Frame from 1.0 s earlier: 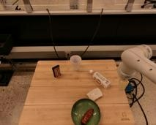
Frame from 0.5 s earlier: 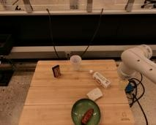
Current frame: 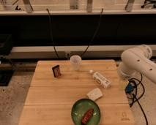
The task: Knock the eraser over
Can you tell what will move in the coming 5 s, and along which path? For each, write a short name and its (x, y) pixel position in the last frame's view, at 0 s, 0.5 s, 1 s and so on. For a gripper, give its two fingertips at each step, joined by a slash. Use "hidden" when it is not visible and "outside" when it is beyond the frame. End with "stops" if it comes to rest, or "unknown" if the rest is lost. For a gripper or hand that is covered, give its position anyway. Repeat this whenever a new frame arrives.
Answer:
robot's right gripper: (120, 90)/(116, 73) (120, 90)/(116, 73) (115, 89)/(109, 71) (107, 87)/(101, 70) (99, 85)/(92, 70) (93, 85)/(85, 70) (87, 84)/(78, 71) (84, 84)/(74, 71) (80, 82)/(74, 73) (76, 78)/(75, 76) (74, 78)/(73, 77)

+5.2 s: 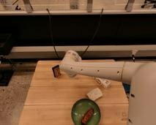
robot's right gripper: (72, 78)/(71, 77) (70, 78)/(69, 77) (69, 78)/(68, 77) (67, 78)/(66, 77) (66, 78)/(65, 76) (65, 77)/(64, 76) (64, 77)/(63, 76) (62, 76)/(61, 75) (60, 75)/(59, 74) (60, 75)/(59, 74) (59, 75)/(58, 74)

